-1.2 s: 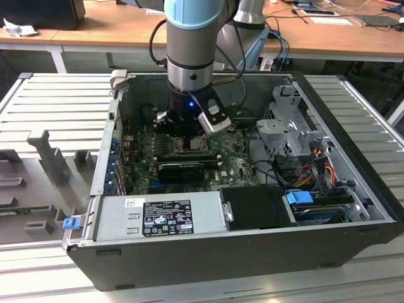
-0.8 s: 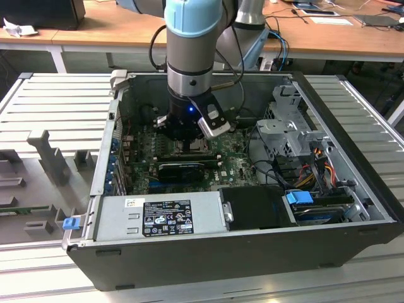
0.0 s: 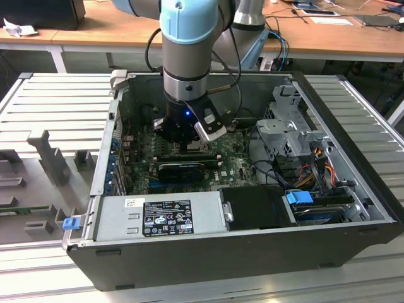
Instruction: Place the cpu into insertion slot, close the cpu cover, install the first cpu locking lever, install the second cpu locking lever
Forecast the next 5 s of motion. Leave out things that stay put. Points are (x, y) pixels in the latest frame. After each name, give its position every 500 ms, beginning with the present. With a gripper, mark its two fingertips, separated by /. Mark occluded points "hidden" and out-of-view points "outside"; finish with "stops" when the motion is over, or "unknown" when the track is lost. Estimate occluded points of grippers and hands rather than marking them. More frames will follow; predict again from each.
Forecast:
gripper: (183, 151)/(183, 151) (181, 152)/(180, 152) (177, 151)/(177, 151) (177, 150)/(176, 150) (176, 150)/(176, 150) (176, 149)/(176, 149) (181, 146)/(181, 146) (185, 143)/(185, 143) (188, 142)/(188, 142) (191, 144)/(191, 144) (184, 146)/(184, 146)

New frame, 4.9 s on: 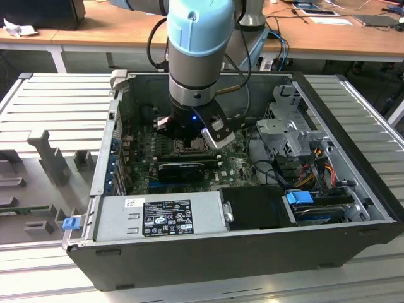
gripper: (185, 145)/(185, 146) (181, 148)/(181, 148) (181, 148)/(180, 148) (180, 149)/(180, 149) (180, 149)/(179, 149) (178, 151)/(178, 151) (175, 152)/(174, 152) stops

